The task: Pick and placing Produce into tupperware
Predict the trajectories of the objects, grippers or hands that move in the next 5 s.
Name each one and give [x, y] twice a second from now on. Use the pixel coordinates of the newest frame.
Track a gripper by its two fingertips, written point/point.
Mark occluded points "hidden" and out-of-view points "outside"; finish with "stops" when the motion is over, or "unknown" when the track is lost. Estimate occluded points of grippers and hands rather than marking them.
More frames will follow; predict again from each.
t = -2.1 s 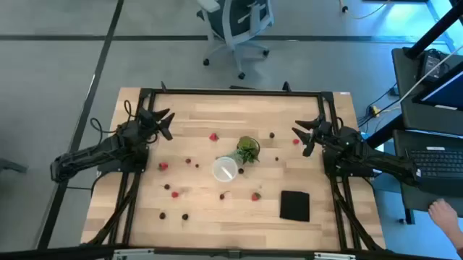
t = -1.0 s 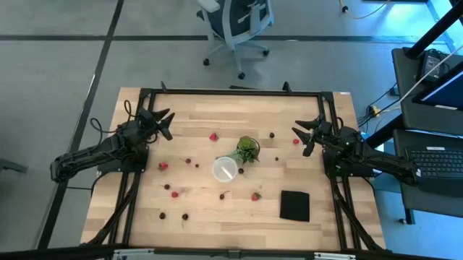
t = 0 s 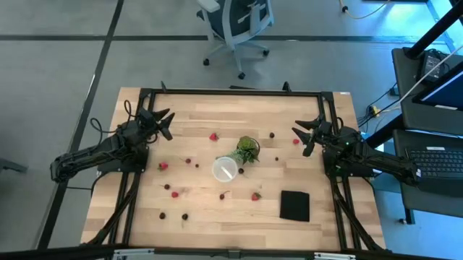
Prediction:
robot's left gripper: [170, 110]/[174, 113] [170, 110]/[174, 113] [170, 110]/[174, 113] [172, 110]/[176, 114] [183, 112]/[185, 118] [202, 114]/[204, 120] [204, 116]/[206, 121] [207, 120]/[211, 130] [213, 121]/[217, 131] [217, 131]/[219, 142] [215, 133]/[217, 144]
robot's right gripper: [293, 128]/[296, 121] [293, 128]/[296, 121] [293, 128]/[295, 122] [293, 128]/[295, 121] [294, 126]/[297, 119] [295, 126]/[297, 120] [285, 128]/[288, 121] [277, 128]/[280, 122] stops

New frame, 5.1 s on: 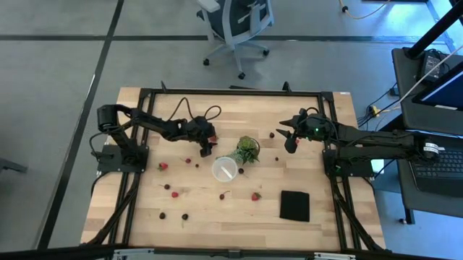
red strawberry: [213, 136] [220, 135] [226, 133] [228, 137] [225, 154] [224, 168] hidden hidden hidden [226, 174] [226, 174]
robot's left gripper: [215, 134]/[217, 144] [215, 135]/[217, 142] [222, 131]/[223, 137] [228, 128]/[229, 134] [227, 152]/[226, 159] [225, 164]/[225, 171] [224, 165]/[223, 172] [223, 164]/[223, 171] [220, 160]/[220, 171] [201, 153]/[201, 164] [196, 159]/[196, 170]

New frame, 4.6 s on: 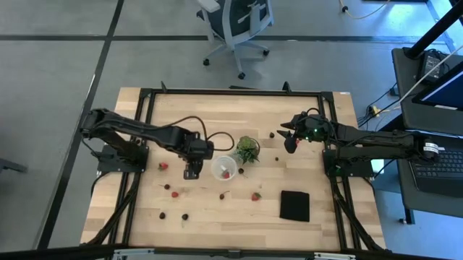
robot's left gripper: [199, 155]/[199, 166] [198, 159]/[199, 169] [197, 161]/[197, 169] [198, 162]/[198, 170] [196, 163]/[196, 171] [195, 163]/[196, 170] [195, 164]/[195, 168] [197, 164]/[197, 166] [213, 159]/[213, 161] [224, 167]/[224, 169] [224, 167]/[224, 170]

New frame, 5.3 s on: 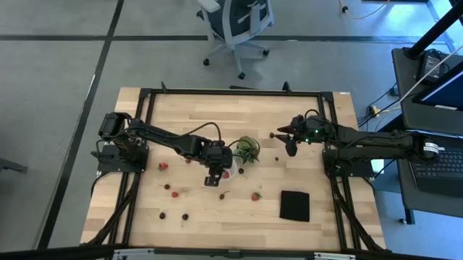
dark blackberry: [241, 171] [241, 171] [241, 171] [241, 171] [241, 171] [241, 171] [241, 171] [241, 171] [239, 171] [235, 171] [231, 171]
robot's left gripper: [224, 166]/[224, 170] [227, 162]/[226, 169] [232, 149]/[231, 157] [213, 144]/[213, 151] [211, 146]/[211, 153] stops
robot's right gripper: [274, 136]/[277, 130] [271, 141]/[271, 133] [270, 149]/[271, 136] [259, 168]/[261, 155] [252, 182]/[255, 170] [247, 184]/[250, 173] [244, 185]/[247, 175] [243, 183]/[247, 173] [246, 179]/[247, 177] [244, 181]/[245, 180] [239, 173]/[239, 173]

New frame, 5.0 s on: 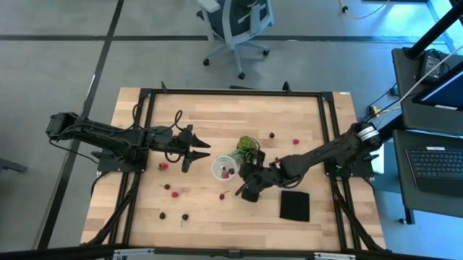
red strawberry: [256, 196] [256, 196] [256, 196] [256, 196] [256, 196] [256, 196] [256, 196] [256, 196] [256, 196] [252, 191] [242, 177]
robot's right gripper: [239, 173]/[239, 173] [231, 166]/[231, 166] [231, 172]/[231, 171] [231, 171]/[231, 171] [229, 172]/[230, 170] [239, 180]/[239, 175] [262, 197]/[260, 192] [259, 196]/[257, 192] [260, 196]/[258, 192] [259, 193]/[259, 193] [257, 181]/[257, 181]

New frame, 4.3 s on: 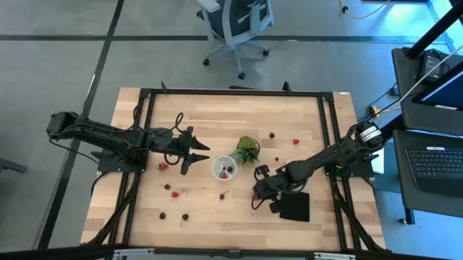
red strawberry: [256, 196] [246, 183] [236, 169] [229, 161] hidden hidden hidden [224, 169] stops
robot's left gripper: [210, 149]/[210, 157] [210, 149]/[210, 157] [211, 149]/[210, 156] [210, 149]/[210, 156] [210, 149]/[210, 156] [210, 149]/[210, 156] [210, 149]/[210, 156] [211, 149]/[210, 156] [211, 154]/[210, 161] [211, 155]/[211, 165] [228, 181]/[229, 190]
robot's right gripper: [260, 194]/[259, 193] [259, 190]/[259, 190] [240, 165]/[240, 165] [231, 163]/[231, 163] [228, 165]/[228, 165] [228, 167]/[228, 167] [228, 168]/[227, 166] [226, 164]/[226, 159] [257, 151]/[258, 145] [271, 151]/[272, 145] [275, 152]/[275, 147]

